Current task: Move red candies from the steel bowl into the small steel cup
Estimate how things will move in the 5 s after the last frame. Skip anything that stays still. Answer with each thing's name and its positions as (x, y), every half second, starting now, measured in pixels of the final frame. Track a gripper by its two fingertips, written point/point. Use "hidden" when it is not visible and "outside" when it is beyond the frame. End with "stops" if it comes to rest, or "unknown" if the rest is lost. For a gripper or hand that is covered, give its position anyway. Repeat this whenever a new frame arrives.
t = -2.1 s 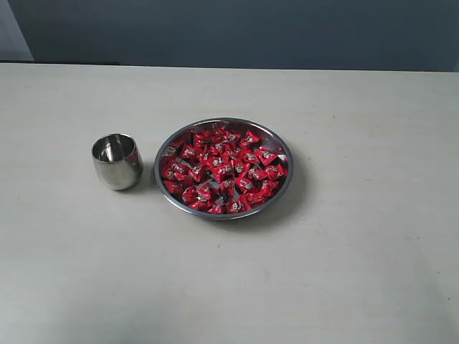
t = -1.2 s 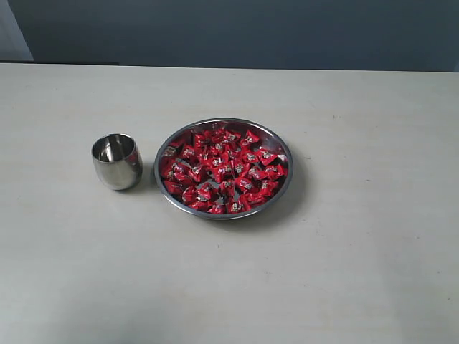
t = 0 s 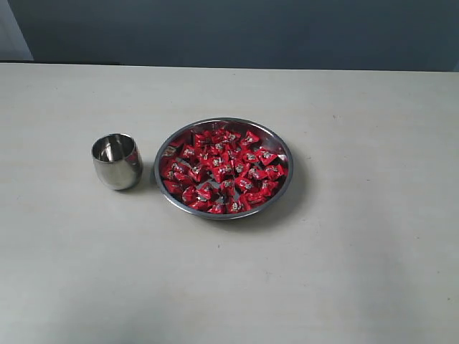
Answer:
robot's right gripper: outside (356, 71)/(356, 71) (264, 133)/(264, 133) (224, 164)/(243, 156) (217, 177)/(236, 170) (209, 187)/(228, 178) (222, 187)/(222, 186) (218, 167)/(218, 167) (212, 185)/(231, 173) (212, 185)/(232, 174) (211, 191)/(231, 181)

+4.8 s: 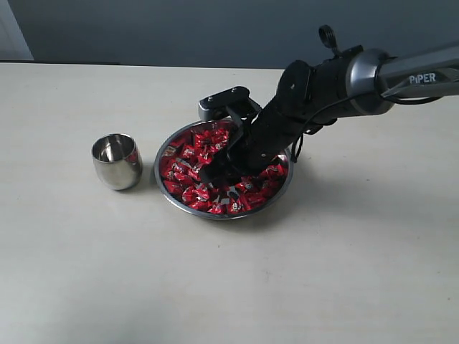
red wrapped candy: (220, 188) (219, 190) (220, 190) (216, 185) hidden (212, 185) (213, 184) (214, 182) stops
robot's right gripper: (210, 184)/(230, 175) (218, 187)/(224, 185) (218, 163)/(218, 163) (213, 155)/(218, 153) (206, 188)/(227, 179) (210, 183)/(223, 178) (216, 181)/(216, 181) (214, 162)/(214, 162) (181, 109)/(182, 109) (118, 113)/(118, 113) (177, 157)/(177, 156)

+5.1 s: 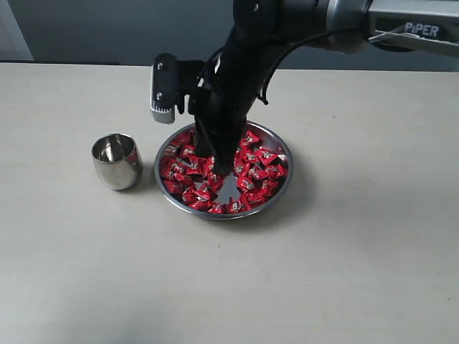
red wrapped candy: (203, 192) (203, 192) hidden hidden hidden (109, 132) (113, 150) hidden hidden hidden hidden
robot's right gripper: (193, 158)/(193, 158) (199, 190)/(206, 165) (197, 204)/(208, 178) (200, 184)/(200, 183) (144, 113)/(145, 113) (109, 133)/(109, 133) (137, 113)/(156, 104) (209, 174)/(223, 161) (211, 190)/(223, 180) (204, 164)/(213, 158) (125, 115)/(137, 109)

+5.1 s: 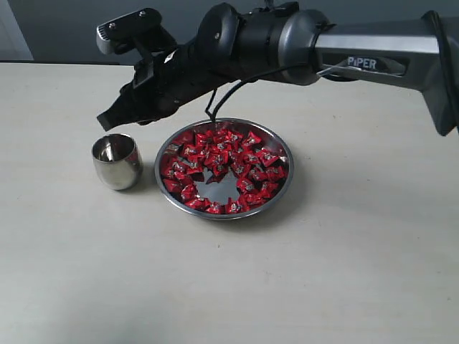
red wrapped candy: hidden (115, 145) (117, 157) (117, 157) (117, 157) (117, 157) (117, 157) hidden hidden hidden hidden
red wrapped candy: (217, 171) (217, 171) (217, 171) (217, 171) (216, 172) (214, 171) (209, 172) hidden hidden hidden (111, 153)
robot's right gripper: (117, 116)/(129, 110) (94, 141)/(109, 133) (198, 156)/(212, 139) (213, 177)/(233, 157) (199, 178)/(220, 161) (203, 178)/(216, 167) (211, 173)/(211, 173) (167, 135)/(167, 135) (101, 126)/(102, 125) (126, 144)/(151, 129) (224, 154)/(246, 139)

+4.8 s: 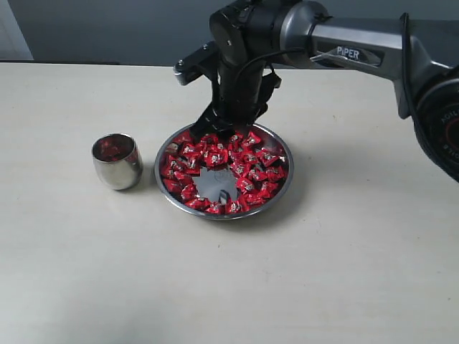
red wrapped candy: (240, 168) (240, 168) (240, 170) (146, 140) (127, 146) (121, 153) (112, 151) stops
red wrapped candy: (216, 158) (216, 161) (217, 163) (216, 158) (216, 158) (216, 158) (216, 158) hidden hidden hidden (109, 148)
robot's right gripper: (218, 148)/(239, 133) (227, 171)/(248, 156) (232, 175)/(238, 172) (153, 129)/(154, 129) (102, 147)/(122, 137) (192, 149)/(211, 136) (203, 170)/(221, 157) (208, 170)/(217, 164) (167, 128)/(178, 122) (86, 129)/(99, 123) (90, 148)/(108, 139)

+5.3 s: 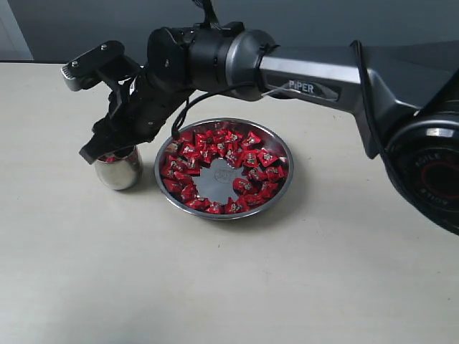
red wrapped candy: (234, 155) (232, 155) hidden hidden hidden (127, 151) stops
robot's right gripper: (99, 156)/(126, 138) (211, 161)/(232, 147) (228, 168)/(238, 159) (214, 147)/(224, 140) (107, 136)/(119, 129) (98, 140)/(117, 130) (146, 146)/(162, 135) (178, 165)/(193, 157) (181, 174)/(191, 168) (186, 166)/(186, 166) (186, 153)/(192, 150)

